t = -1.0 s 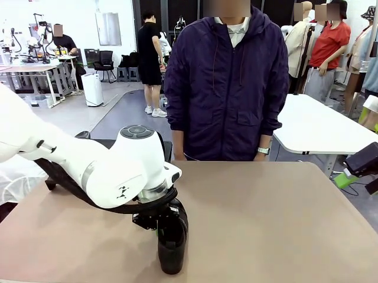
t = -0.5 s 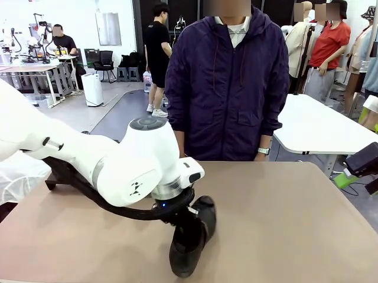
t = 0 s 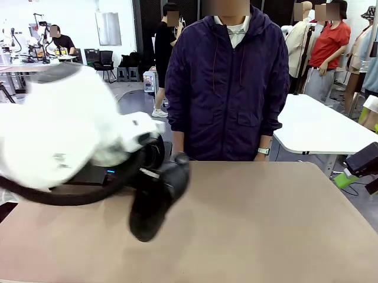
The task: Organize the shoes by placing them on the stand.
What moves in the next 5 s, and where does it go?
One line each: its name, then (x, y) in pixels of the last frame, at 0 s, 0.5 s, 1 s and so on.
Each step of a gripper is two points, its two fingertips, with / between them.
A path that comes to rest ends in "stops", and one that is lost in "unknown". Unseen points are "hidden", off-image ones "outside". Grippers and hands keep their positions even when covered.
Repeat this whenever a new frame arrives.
black leather shoe: (158, 198) (61, 175) (30, 176) (33, 180) (62, 162) (75, 153) (85, 146) (91, 145) (94, 149) (95, 152) (95, 157)
robot's left gripper: (151, 194)/(149, 193) (53, 171)/(51, 171) (16, 174)/(15, 174) (18, 176)/(16, 176) (44, 163)/(43, 163) (77, 144)/(76, 144) (79, 145)/(78, 145) (83, 146)/(82, 146) (85, 152)/(83, 152) (86, 153)/(83, 153) (92, 152)/(78, 153)

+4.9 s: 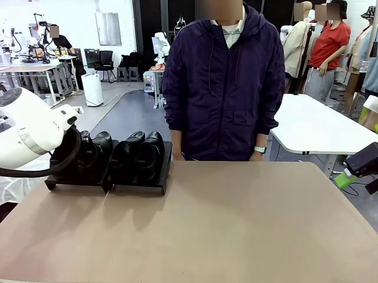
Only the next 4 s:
robot's left gripper: (91, 152)/(79, 153) (95, 149)/(75, 150) (97, 143)/(77, 144) (83, 138)/(65, 142) (17, 161)/(8, 166) (17, 188)/(8, 192) (23, 186)/(13, 193) stops

